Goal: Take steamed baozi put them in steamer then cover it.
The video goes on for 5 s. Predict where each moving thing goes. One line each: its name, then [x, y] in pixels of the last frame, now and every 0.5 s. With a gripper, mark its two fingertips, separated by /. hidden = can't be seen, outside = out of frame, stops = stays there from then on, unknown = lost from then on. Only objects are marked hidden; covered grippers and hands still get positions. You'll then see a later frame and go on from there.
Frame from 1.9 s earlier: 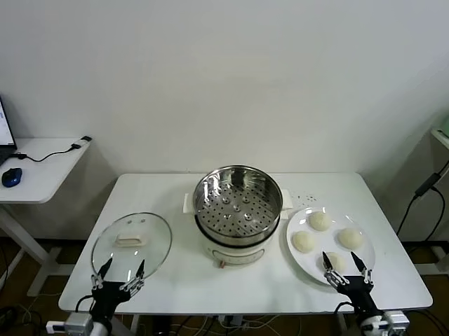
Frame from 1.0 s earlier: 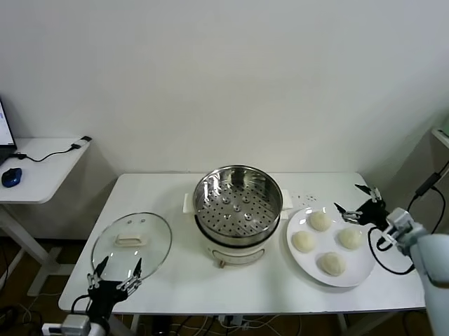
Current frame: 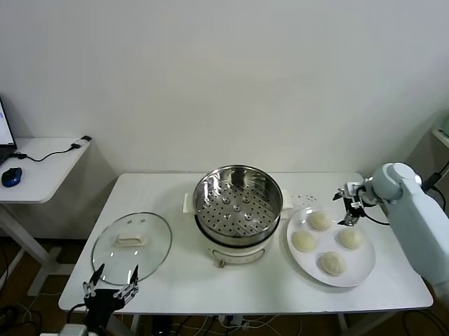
white baozi: [320, 220] [320, 220] [320, 220] [319, 220] [313, 198] [293, 168] [260, 168] [242, 176] [238, 183] [236, 187] [236, 188]
robot's right gripper: [333, 204]/[336, 228] [322, 210]/[326, 232] [321, 211]/[325, 233] [320, 214]/[323, 231] [319, 194]/[321, 211] [281, 155]/[285, 171] [240, 162]/[255, 175] [234, 173]/[252, 180] [230, 181]/[248, 187] [227, 185]/[244, 191] [225, 176]/[248, 186]

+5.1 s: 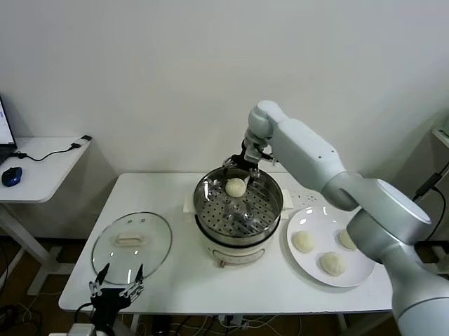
white baozi: [303, 242] [303, 242] [303, 242] [303, 242] [303, 242] [303, 242] [305, 233] [308, 219] [310, 205] [290, 200] [255, 200]
robot's left gripper: [109, 265]/[141, 265] [110, 263]/[143, 263] [113, 264]/[146, 265] [112, 265]/[145, 266] [112, 266]/[144, 266] [113, 265]/[145, 266] [114, 266]/[146, 266] [117, 266]/[148, 267] [117, 259]/[149, 261] [114, 255]/[146, 257] [113, 254]/[146, 255]
robot's right gripper: [227, 171]/[250, 182] [274, 159]/[287, 182] [314, 190]/[320, 215] [315, 220]/[319, 245] [304, 226]/[308, 250] [302, 230]/[306, 253] [303, 232]/[306, 255] [303, 232]/[306, 251] [313, 207]/[316, 226] [285, 172]/[290, 192] [234, 179]/[239, 198]

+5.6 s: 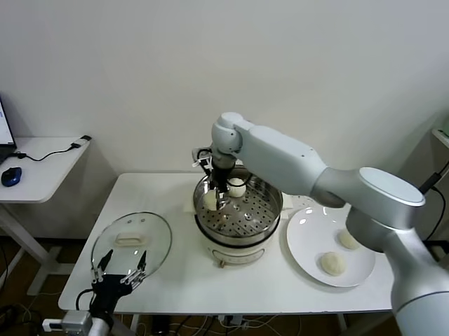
white baozi: [333, 263] [333, 263] [333, 263] [333, 263] [333, 263] [333, 263] [333, 263] [333, 263] [333, 256] [321, 216] [280, 182]
robot's left gripper: [112, 251]/[145, 252] [114, 250]/[146, 251] [117, 250]/[149, 251] [119, 253]/[151, 254] [121, 255]/[153, 257] [119, 259]/[151, 260] [118, 261]/[150, 262] [119, 261]/[150, 262] [119, 261]/[151, 262] [118, 255]/[150, 256] [113, 249]/[146, 249]
robot's right gripper: [212, 194]/[217, 212] [210, 198]/[216, 218] [222, 182]/[229, 205] [282, 180]/[289, 205] [326, 218]/[334, 245] [329, 242]/[336, 268] [328, 250]/[335, 276] [329, 253]/[336, 279] [330, 251]/[334, 271] [324, 209]/[328, 228] [269, 167]/[277, 185]

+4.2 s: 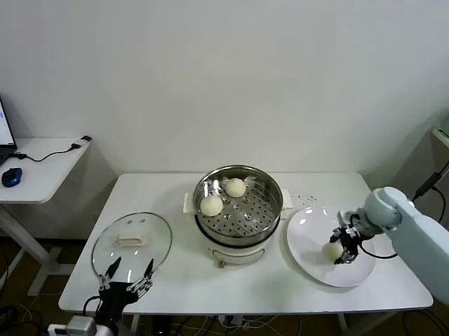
white baozi: [333, 251] [314, 193] [258, 175] [245, 200] [239, 219] [238, 223] [236, 227] stops
robot's left gripper: [120, 259]/[152, 260] [115, 252]/[148, 252] [111, 249]/[143, 249] [109, 248]/[141, 246] [109, 245]/[141, 243] [110, 244]/[142, 243] [111, 245]/[144, 243] [117, 245]/[149, 244] [119, 249]/[151, 248] [119, 255]/[151, 255] [117, 256]/[149, 255]
robot's right gripper: [331, 242]/[335, 262] [307, 184]/[310, 202] [251, 173]/[264, 189] [234, 202]/[255, 205] [228, 223]/[249, 219] [227, 235]/[248, 230] [227, 217]/[255, 215] [272, 178]/[294, 199] [329, 190]/[339, 215] [339, 211]/[347, 235] [342, 223]/[349, 246]

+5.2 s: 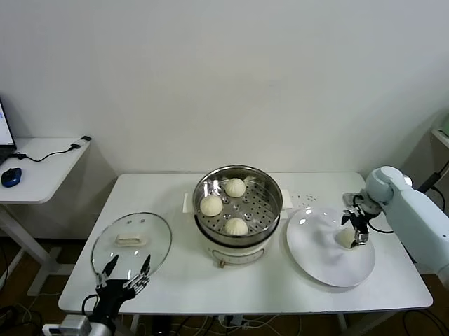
white baozi: [349, 238] [348, 238] [348, 238] [348, 221] [304, 183] [271, 184] [262, 197] [262, 204] stops
robot's left gripper: [118, 256]/[149, 255] [118, 257]/[149, 256] [118, 257]/[150, 257] [118, 255]/[150, 255] [116, 248]/[147, 248] [116, 247]/[148, 246] [116, 244]/[148, 244] [116, 245]/[148, 245] [118, 246]/[150, 245] [116, 242]/[147, 241] [103, 233]/[136, 231]
robot's right gripper: [344, 226]/[351, 249] [347, 228]/[354, 251] [348, 229]/[354, 250] [346, 215]/[350, 231] [303, 174]/[307, 191] [268, 177]/[274, 193] [260, 194]/[266, 208] [260, 199]/[266, 213] [263, 183]/[270, 205] [274, 144]/[272, 171] [307, 126]/[288, 148]

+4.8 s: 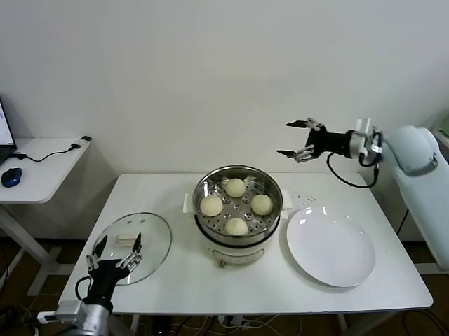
glass lid with white handle: [132, 249] [132, 249] [132, 249] [132, 249] [132, 249] [132, 249] [132, 248] [131, 248] [130, 246] [126, 238] [122, 229]
robot's left gripper: [107, 237]/[140, 235] [98, 227]/[132, 226] [94, 220]/[123, 230] [108, 222]/[118, 240] [121, 225]/[128, 243] [123, 224]/[128, 242] [122, 219]/[127, 237] [121, 212]/[127, 229] [118, 216]/[123, 227] [116, 222]/[117, 224] [98, 216]/[100, 218]
robot's right gripper: [289, 127]/[278, 153] [335, 151]/[309, 161] [359, 199]/[332, 198] [368, 214]/[342, 210] [374, 221]/[347, 216] [376, 225]/[349, 219] [375, 229]/[349, 223] [373, 232]/[346, 226] [371, 234]/[344, 228] [374, 231]/[347, 225] [376, 227]/[349, 221]

